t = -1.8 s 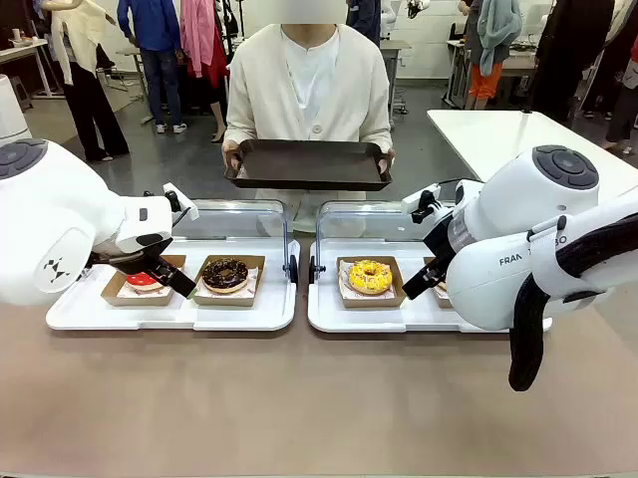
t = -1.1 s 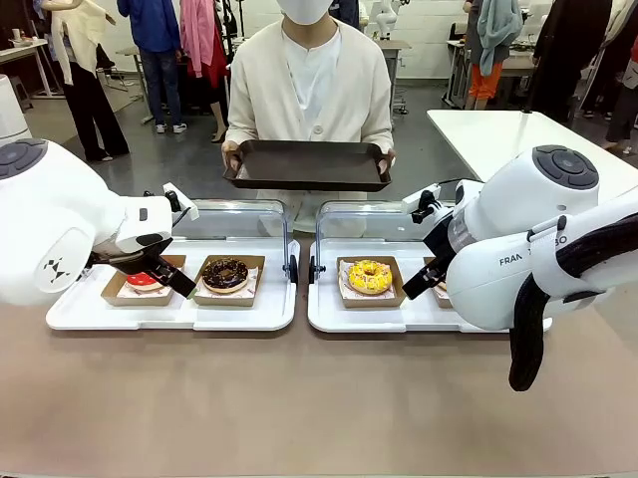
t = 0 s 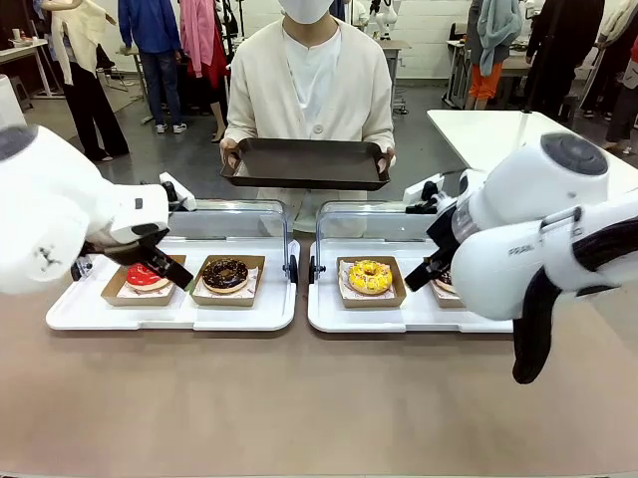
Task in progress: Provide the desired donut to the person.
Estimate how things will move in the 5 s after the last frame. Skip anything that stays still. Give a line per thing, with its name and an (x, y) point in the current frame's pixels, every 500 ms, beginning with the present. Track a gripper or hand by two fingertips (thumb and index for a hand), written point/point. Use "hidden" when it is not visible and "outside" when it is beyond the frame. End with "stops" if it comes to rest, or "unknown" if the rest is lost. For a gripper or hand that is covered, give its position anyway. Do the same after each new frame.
hand on the right: (383, 150)/(381, 169) (383, 150)/(381, 169) (382, 150)/(380, 170) (381, 150)/(379, 170) (381, 150)/(379, 170) (381, 150)/(378, 170) (381, 150)/(378, 169) (381, 150)/(377, 168) (381, 156)/(376, 180) (420, 134)/(427, 145) (455, 150)/(469, 168)
robot's left gripper: (189, 287)/(157, 266) (136, 238)/(101, 212) (119, 215)/(82, 186) (116, 217)/(83, 189) (97, 196)/(90, 166) (65, 179)/(66, 169) (11, 161)/(12, 157) outside (1, 191)/(9, 170) outside/(4, 170) outside
robot's right gripper: (444, 264)/(410, 287) (490, 211)/(449, 235) (508, 184)/(463, 212) (504, 182)/(466, 210) (527, 155)/(526, 183) (579, 169)/(588, 191) (627, 178)/outside outside outside stops

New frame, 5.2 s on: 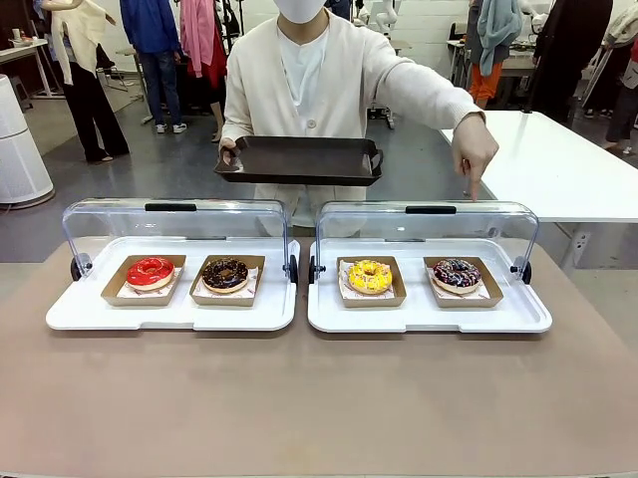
hand on the left: (234, 145)/(227, 162) (229, 147)/(222, 163) (224, 148)/(217, 165) (221, 148)/(215, 165) (226, 147)/(220, 165) (232, 146)/(226, 163) stops
hand on the right: (462, 171)/(475, 201) (458, 167)/(473, 199) (455, 164)/(471, 197) (452, 161)/(469, 194) (454, 159)/(470, 193) (460, 157)/(472, 193) (461, 155)/(472, 193) (460, 154)/(471, 191) (460, 152)/(470, 188) (459, 151)/(468, 185) (458, 150)/(468, 183)
robot's right gripper: outside outside outside outside (623, 168)/outside (571, 223)/(612, 256) (528, 231)/(545, 274) (518, 240)/(531, 281) (518, 236)/(531, 277) (493, 268)/(507, 304) (467, 273)/(479, 306)

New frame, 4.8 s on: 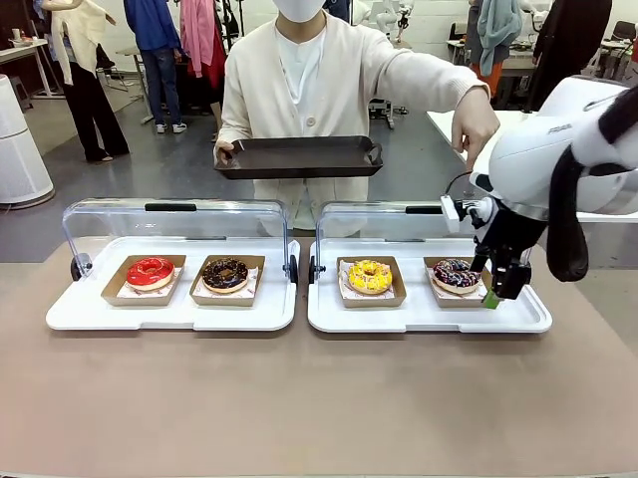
chocolate sprinkle donut in a paper box: (463, 281) (463, 281) (463, 281) (463, 281) (463, 281) (463, 281) (458, 281) (455, 281) (462, 280) (493, 265) (540, 232)
hand on the right: (459, 150)/(468, 183) (458, 149)/(468, 182) (456, 149)/(466, 181) (456, 148)/(466, 181) (456, 148)/(467, 181) (458, 153)/(469, 185) (461, 155)/(474, 183) (447, 150)/(456, 168) (405, 144)/(406, 157) (379, 149)/(378, 169) (380, 147)/(379, 166)
robot's right gripper: (476, 271)/(488, 305) (463, 277)/(474, 308) (462, 274)/(473, 305) (454, 281)/(466, 312) (445, 284)/(456, 314) (440, 291)/(449, 316) (440, 297)/(445, 310) (442, 302)/(443, 305) (443, 298)/(443, 298) (480, 284)/(480, 284) (520, 255)/(520, 255)

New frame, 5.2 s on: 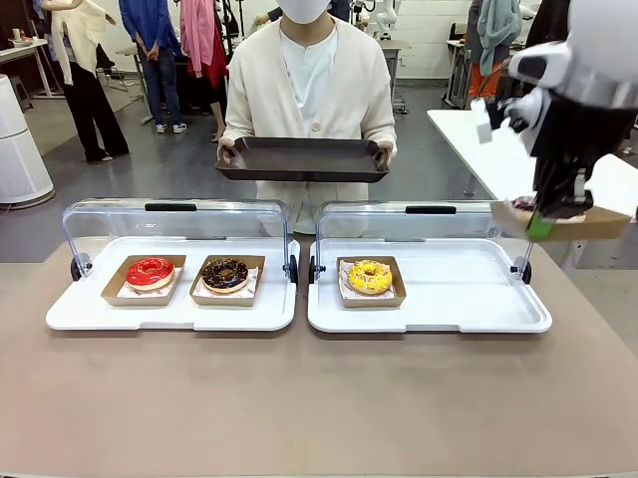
chocolate sprinkle donut in a paper box: (559, 219) (561, 180) (555, 181) (557, 180) (556, 177) (554, 175) (525, 145) (453, 76) (387, 114) (388, 125) (385, 130)
black serving tray with handles: (303, 159) (298, 153) (298, 169) (301, 179) (302, 183) stops
hand on the left: (233, 143)/(227, 161) (225, 133)/(218, 152) (215, 140)/(203, 170) (212, 146)/(201, 182) (210, 151)/(201, 186) (208, 156)/(202, 187) stops
hand on the right: (380, 145)/(380, 164) (383, 137)/(382, 156) (395, 145)/(397, 176) (399, 151)/(402, 184) (401, 154)/(404, 187) (404, 157)/(405, 189) stops
robot's right gripper: (537, 233)/(538, 233) (538, 191)/(538, 192) (533, 191)/(533, 191) (534, 189)/(534, 190) (534, 190)/(534, 190) (534, 190)/(534, 190) (505, 143)/(505, 144) (419, 85)/(419, 86) (357, 120)/(356, 121) (355, 131)/(355, 131) (354, 133)/(353, 133)

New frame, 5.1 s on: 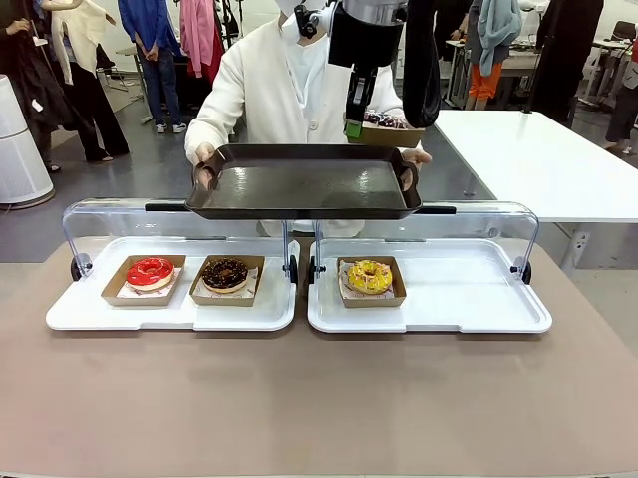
chocolate sprinkle donut in a paper box: (385, 130) (364, 150) (363, 165) (366, 171) (363, 173) (358, 174) (353, 176) (353, 168) (353, 159) (354, 152) (354, 159)
black serving tray with handles: (305, 182) (305, 182) (305, 182) (304, 183) (301, 184) (297, 185) (293, 186) (296, 177) (299, 167) (307, 157) (310, 164)
hand on the left: (208, 156)/(206, 185) (208, 156)/(206, 185) (208, 156)/(206, 185) (208, 158)/(206, 187) (204, 160)/(203, 188) (200, 162)/(199, 190) (196, 163)/(195, 191) (203, 154)/(201, 181) (209, 144)/(207, 171) (227, 136)/(224, 158) (236, 146)/(235, 166)
hand on the right: (408, 156)/(407, 185) (408, 156)/(407, 185) (409, 156)/(406, 185) (409, 157)/(404, 186) (404, 158)/(401, 187) (398, 159)/(397, 187) (393, 159)/(394, 188) (391, 152)/(392, 179) (389, 145)/(390, 170) (387, 140)/(387, 161) (386, 148)/(385, 168)
robot's right gripper: (352, 134)/(352, 135) (334, 156)/(334, 157) (334, 172)/(334, 173) (341, 169)/(335, 185) (342, 163)/(335, 187) (343, 162)/(336, 188) (345, 161)/(341, 189) (410, 181)/(413, 212) (479, 219)/(485, 258) (485, 224)/(490, 262) (485, 223)/(491, 261)

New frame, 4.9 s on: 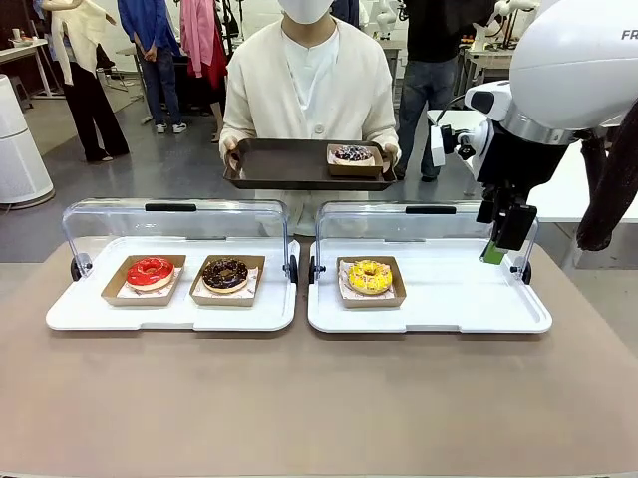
hand on the left: (235, 146)/(234, 165) (238, 146)/(236, 167) (239, 147)/(238, 168) (240, 147)/(238, 168) (241, 147)/(239, 168) (241, 146)/(239, 167) (240, 146)/(238, 167) (239, 146)/(237, 166) (238, 146)/(236, 166) (221, 134)/(220, 168) (217, 154)/(210, 172)
robot's right gripper: (485, 223)/(491, 261) (485, 223)/(491, 261) (474, 218)/(486, 256) (478, 183)/(494, 223) (523, 192)/(551, 228) (574, 220)/(600, 254) (601, 222)/(628, 256) (619, 224)/outside stops

